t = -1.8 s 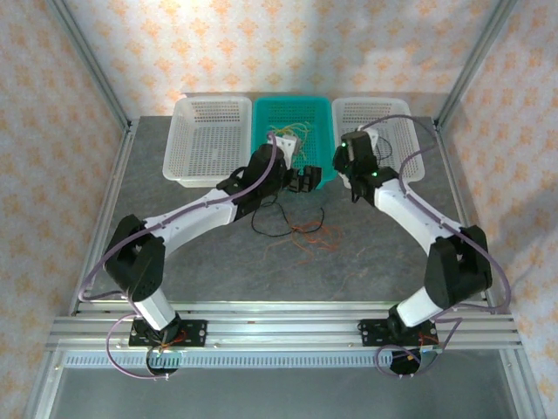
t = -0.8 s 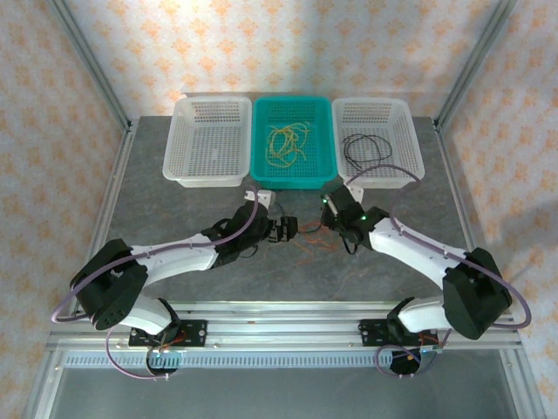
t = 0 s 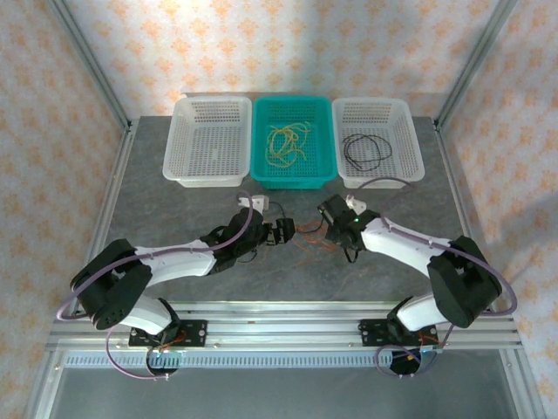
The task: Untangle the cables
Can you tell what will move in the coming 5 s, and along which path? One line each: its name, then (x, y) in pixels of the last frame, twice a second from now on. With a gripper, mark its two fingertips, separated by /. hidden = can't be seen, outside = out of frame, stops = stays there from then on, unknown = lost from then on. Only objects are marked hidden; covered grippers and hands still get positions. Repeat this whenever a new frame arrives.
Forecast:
orange cable: (319, 236) (319, 236) (321, 235) (324, 232) (324, 233) (324, 233) (324, 233) (324, 233) (324, 228) (325, 215) (329, 201)
robot's left gripper: (267, 223)/(291, 222) (274, 221)/(299, 223) (276, 222)/(300, 223) (274, 224)/(299, 224) (274, 224)/(298, 224) (287, 224)/(310, 229) (287, 223)/(310, 228) (283, 219)/(308, 223) (281, 213)/(307, 216) (271, 183)/(297, 186) (268, 163)/(294, 170)
robot's right gripper: (336, 232)/(351, 236) (334, 238)/(347, 243) (341, 239)/(342, 239) (346, 206)/(346, 206) (350, 203)/(351, 204) (347, 228)/(353, 230) (343, 231)/(349, 232) (347, 231)/(348, 231) (355, 223)/(355, 223) (364, 199)/(364, 199) (362, 173)/(362, 173)

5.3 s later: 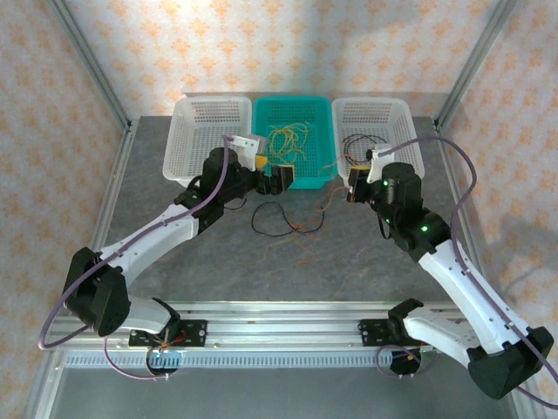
orange cable: (330, 190) (315, 204) (303, 213) (299, 211) (292, 196) (260, 169) (218, 142) (208, 130) (212, 138) (217, 147) (222, 147)
robot's left gripper: (267, 160)/(292, 168) (278, 164)/(297, 178) (293, 172)/(303, 185) (301, 180)/(302, 182) (296, 163)/(296, 163) (259, 134)/(259, 134) (202, 94)/(202, 94) (189, 78)/(189, 78) (205, 112)/(205, 111) (202, 139)/(221, 132) (210, 137)/(234, 131)
robot's right gripper: (353, 169)/(353, 169) (326, 171)/(326, 171) (317, 181)/(317, 181) (316, 183)/(316, 183) (308, 179)/(320, 169) (287, 168)/(304, 157) (266, 160)/(284, 152) (276, 173)/(297, 169) (293, 177)/(324, 179) (295, 185)/(325, 188) (314, 187)/(340, 195)

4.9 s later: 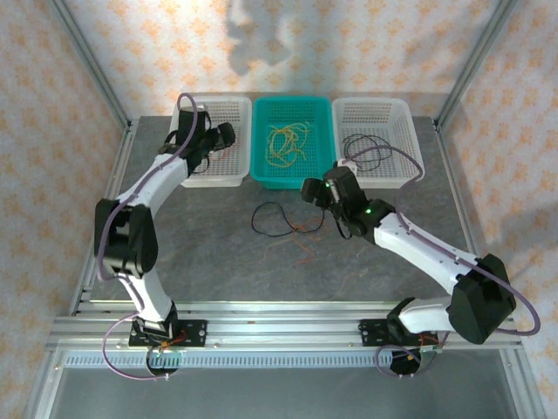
orange cable: (303, 239) (303, 239) (303, 239) (303, 239) (305, 238) (316, 233) (322, 223) (320, 204) (330, 191) (344, 189) (321, 196)
robot's left gripper: (204, 139)/(227, 132) (231, 160)/(256, 158) (256, 205)/(278, 204) (263, 205)/(285, 204) (265, 208)/(288, 207) (277, 212)/(300, 213) (284, 216)/(307, 217) (284, 221)/(307, 223) (282, 222)/(304, 224) (264, 179)/(285, 182) (275, 160)/(290, 174)
robot's right gripper: (310, 185)/(336, 192) (327, 201)/(344, 208) (329, 230)/(341, 236) (320, 230)/(330, 236) (322, 232)/(323, 232) (327, 215)/(327, 215) (330, 208)/(330, 208) (333, 190)/(333, 190) (349, 173)/(349, 173) (359, 170)/(359, 170) (324, 181)/(324, 181)

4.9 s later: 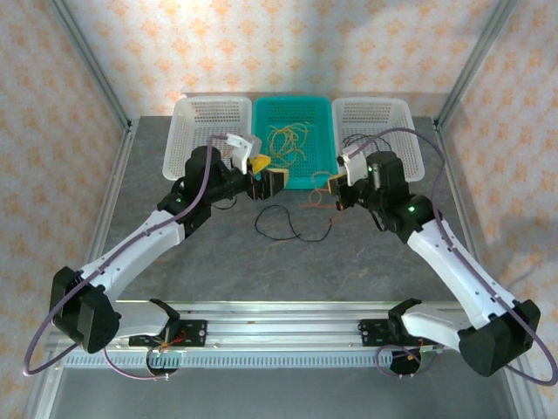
orange cable: (323, 194) (314, 203) (304, 213) (290, 198) (258, 161) (227, 143) (217, 141) (213, 145) (209, 152) (203, 160) hidden
robot's left gripper: (270, 160)/(287, 172) (287, 177)/(297, 191) (294, 192)/(298, 197) (293, 188)/(293, 188) (254, 148)/(255, 148) (223, 114)/(223, 114) (211, 109)/(211, 109) (206, 112)/(206, 112) (208, 123)/(208, 123) (197, 131)/(217, 125) (209, 139)/(232, 136)
robot's right gripper: (331, 181)/(331, 181) (308, 191)/(308, 191) (306, 197)/(306, 197) (304, 198)/(311, 190) (307, 187)/(321, 179) (291, 194)/(308, 191) (271, 182)/(289, 181) (247, 158)/(266, 157) (236, 145)/(252, 145) (240, 152)/(257, 151) (268, 158)/(287, 158)

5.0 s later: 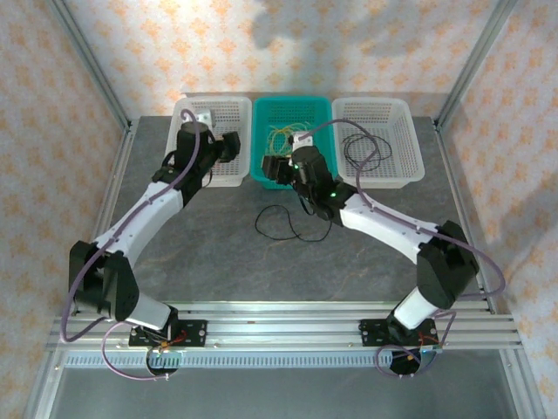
black cable: (290, 225) (290, 225) (290, 225) (290, 225) (290, 225) (290, 225) (293, 225) (307, 224) (323, 210) (337, 184) (353, 152)
robot's left gripper: (209, 138)/(232, 135) (230, 198)/(253, 195) (230, 219)/(257, 209) (221, 222)/(245, 209) (223, 218)/(245, 206) (225, 217)/(247, 206) (232, 212)/(255, 203) (248, 212)/(272, 208) (274, 203)/(298, 202) (291, 182)/(316, 183) (301, 163)/(328, 163)
robot's right gripper: (268, 158)/(287, 158) (293, 207)/(310, 204) (293, 226)/(309, 221) (287, 221)/(301, 218) (286, 221)/(299, 218) (288, 220)/(295, 219) (294, 220)/(294, 220) (310, 221)/(310, 221) (336, 207)/(336, 207) (350, 184)/(350, 184) (370, 148)/(370, 148)

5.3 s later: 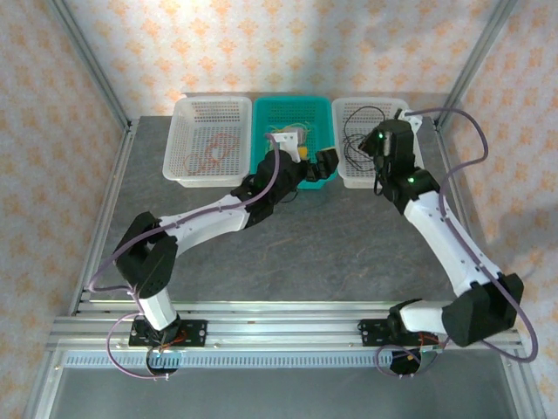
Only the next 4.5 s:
black cable: (366, 134) (373, 131) (369, 146) (367, 152) stops
robot's left gripper: (306, 149)/(333, 149) (310, 130)/(337, 128) (315, 138)/(342, 137) (314, 142)/(342, 144) (288, 150)/(319, 153) (230, 181)/(260, 178) (171, 193)/(202, 182) (151, 202)/(183, 190) (149, 204)/(181, 194) (155, 196)/(186, 189)
robot's right gripper: (381, 131)/(381, 131) (386, 122)/(386, 122) (372, 122)/(376, 125) (369, 128)/(383, 140) (369, 144)/(394, 159) (381, 171)/(406, 185) (390, 182)/(416, 198) (387, 196)/(415, 209) (380, 190)/(410, 199) (379, 191)/(409, 199)

